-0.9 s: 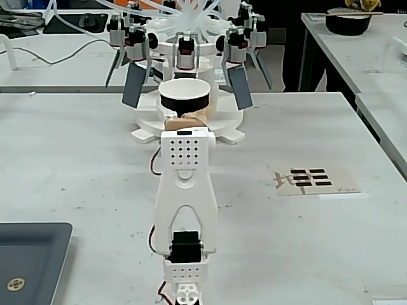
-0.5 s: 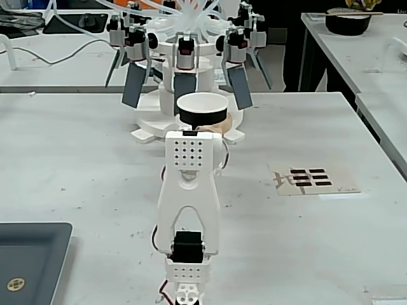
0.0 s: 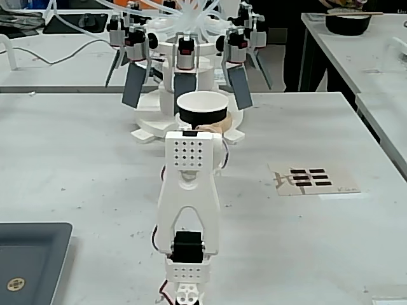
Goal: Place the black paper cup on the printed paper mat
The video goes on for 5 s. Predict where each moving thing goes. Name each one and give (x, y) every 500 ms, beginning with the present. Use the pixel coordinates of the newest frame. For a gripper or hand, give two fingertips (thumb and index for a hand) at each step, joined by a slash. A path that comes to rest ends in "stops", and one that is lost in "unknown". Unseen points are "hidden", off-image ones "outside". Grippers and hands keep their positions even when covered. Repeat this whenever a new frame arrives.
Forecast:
black paper cup: (202, 123) (202, 117) (203, 124) (203, 132) (203, 139) (238, 135) (279, 126) (297, 130) (309, 135) (319, 140) (319, 149)
yellow food packet: (347, 1) (347, 0) (351, 0) (355, 0) (359, 0) (359, 1) (353, 1) (351, 1) (348, 2) stops
gripper: (208, 120)/(204, 120) (208, 114)/(203, 113) (206, 123)/(201, 123) (205, 136)/(200, 136) (210, 137)/(205, 137) (248, 132)/(242, 131) (285, 124)/(280, 122) (304, 125)/(299, 123) (315, 123)/(310, 121) (326, 135)/(321, 133) (325, 145)/(318, 142)

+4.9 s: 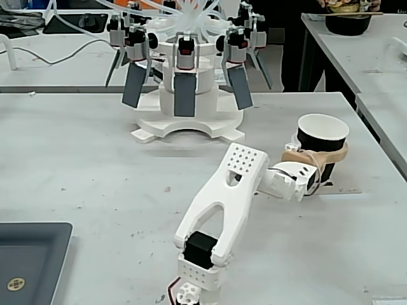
small colourful sachet: hidden hidden (347, 11) (348, 11) (352, 10) (349, 7) hidden hidden hidden hidden (355, 43)
human hand on the left: (327, 1)/(325, 6) (331, 2)/(328, 6) outside outside (340, 3)/(337, 8) (334, 2)/(332, 5) outside outside outside outside (348, 4)/(345, 9)
gripper: (325, 145)/(320, 143) (325, 146)/(300, 137) (340, 156)/(301, 139) (333, 146)/(292, 128) (295, 125)/(256, 111) (244, 110)/(217, 104) (205, 113)/(181, 110) (194, 102)/(170, 101) (190, 107)/(170, 106) (190, 113)/(177, 112) (190, 118)/(187, 118)

